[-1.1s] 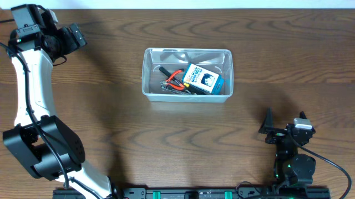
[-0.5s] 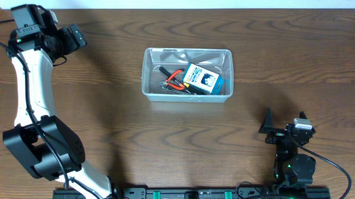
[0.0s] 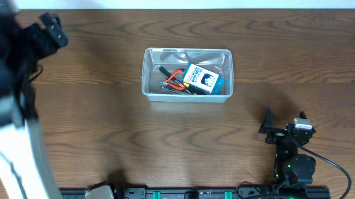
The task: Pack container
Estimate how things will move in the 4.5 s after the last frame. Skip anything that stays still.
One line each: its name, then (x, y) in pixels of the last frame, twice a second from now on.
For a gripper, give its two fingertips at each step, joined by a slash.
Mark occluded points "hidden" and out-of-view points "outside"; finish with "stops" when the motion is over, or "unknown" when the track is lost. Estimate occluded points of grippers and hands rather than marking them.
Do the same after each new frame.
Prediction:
robot's left gripper: (18, 30)/(54, 17) outside/(45, 98) (23, 124)/(74, 117) (72, 103)/(109, 102) (83, 107)/(117, 107) (91, 110)/(122, 110) (93, 111)/(124, 111) stops

